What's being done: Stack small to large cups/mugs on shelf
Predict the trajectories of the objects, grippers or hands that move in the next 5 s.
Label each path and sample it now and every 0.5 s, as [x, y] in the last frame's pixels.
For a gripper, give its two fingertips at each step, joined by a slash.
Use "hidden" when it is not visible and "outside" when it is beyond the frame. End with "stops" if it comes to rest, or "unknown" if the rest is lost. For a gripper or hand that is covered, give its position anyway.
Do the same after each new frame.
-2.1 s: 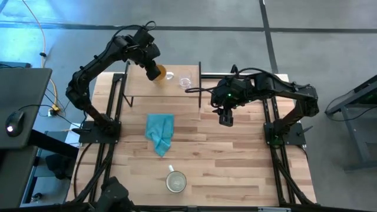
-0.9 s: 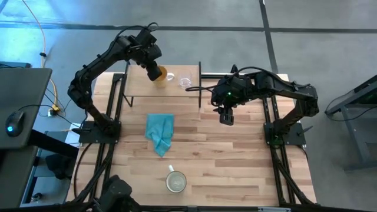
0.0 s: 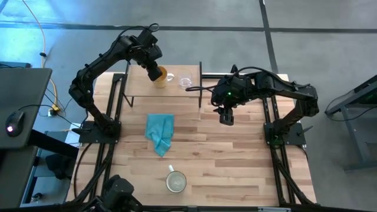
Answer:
robot's left gripper: [156, 68]/[157, 69] [158, 70]/[158, 70] [159, 67]/[160, 70] [158, 65]/[161, 69] [154, 63]/[157, 68] [148, 79]/[149, 83] [154, 110]/[153, 115] [163, 140]/[162, 144] [166, 155]/[164, 159] [168, 157]/[166, 162] [170, 162]/[168, 166]

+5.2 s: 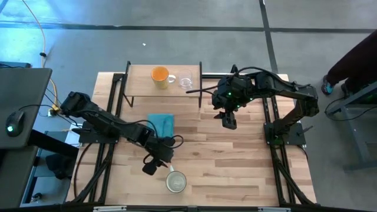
large gold mug with white interior: [176, 181] [178, 180] [180, 179] [183, 178] [184, 177] [186, 175] [185, 177] [173, 180] [140, 180] [139, 184] [140, 185]
robot's left gripper: [170, 163]/[168, 167] [171, 167]/[168, 170] [173, 168]/[170, 172] [172, 169]/[171, 171] [173, 168]/[172, 169] [176, 166]/[176, 167] [174, 167]/[173, 169] [173, 168]/[173, 168] [172, 169]/[172, 169] [165, 166]/[165, 166] [163, 159]/[162, 160]

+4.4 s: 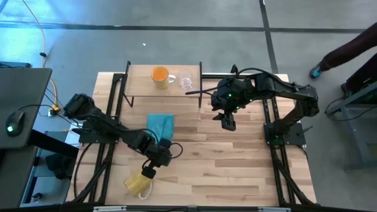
robot's left gripper: [165, 166]/[165, 166] [164, 160]/[163, 161] [150, 160]/[150, 161] [130, 167]/[130, 168] [125, 172]/[124, 174] [125, 177]/[124, 179] [126, 179]/[126, 180] [125, 179]/[125, 180] [125, 182]/[125, 183] [123, 186]/[123, 187] [125, 194]/[125, 195]
robot's right gripper: [213, 120]/[212, 112] [211, 119]/[210, 111] [205, 125]/[204, 117] [200, 138]/[198, 131] stops

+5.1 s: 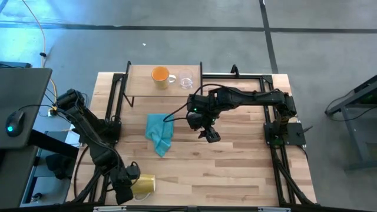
large gold mug with white interior: [141, 186] [141, 186] [141, 186] [141, 186] [142, 186] [144, 184] [147, 183] [149, 179] [149, 171] [145, 167] [142, 165]
robot's left gripper: [125, 193]/[125, 195] [123, 185]/[125, 190] [126, 192]/[127, 193] [117, 191]/[123, 199] [125, 189]/[134, 199] [133, 188]/[140, 196] [138, 183]/[144, 190] [142, 182]/[145, 186] [147, 181]/[147, 181] [142, 174]/[142, 174] [139, 170]/[139, 171]
robot's right gripper: [198, 138]/[195, 131] [199, 134]/[195, 128] [199, 132]/[196, 125] [199, 132]/[196, 126] [200, 132]/[196, 126] [200, 132]/[197, 126] [200, 130]/[197, 124] stops

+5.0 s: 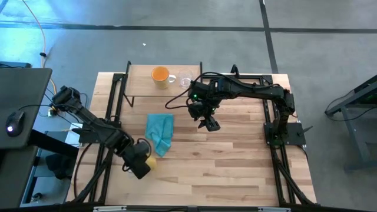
large gold mug with white interior: [142, 165] [135, 158] [127, 158] [131, 158] [134, 158] [135, 158] [137, 157] [137, 156] [137, 153] hidden hidden
robot's left gripper: [139, 170]/[139, 171] [132, 164]/[132, 164] [127, 167]/[127, 167] [131, 167]/[131, 167] [135, 167]/[136, 169] [138, 165]/[139, 166] [141, 161]/[142, 163] [142, 157]/[144, 161] [143, 156]/[143, 156] [139, 148]/[139, 148] [135, 145]/[135, 145]

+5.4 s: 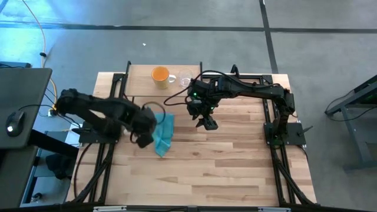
large gold mug with white interior: [137, 125] [140, 113] [144, 101] [144, 93] [144, 91] [143, 89] [141, 86] [139, 84] [138, 82] stops
robot's left gripper: [143, 130]/[143, 130] [146, 115]/[146, 115] [147, 104]/[147, 104] [146, 94]/[146, 95] [145, 91]/[145, 91] [143, 91]/[143, 91] [140, 93]/[140, 93] [136, 93]/[136, 93] [136, 85]/[136, 85] [141, 81]/[141, 81] [141, 81]/[141, 81]
robot's right gripper: [196, 127]/[193, 121] [195, 122]/[192, 115] [197, 119]/[194, 111] [198, 116]/[195, 109] stops

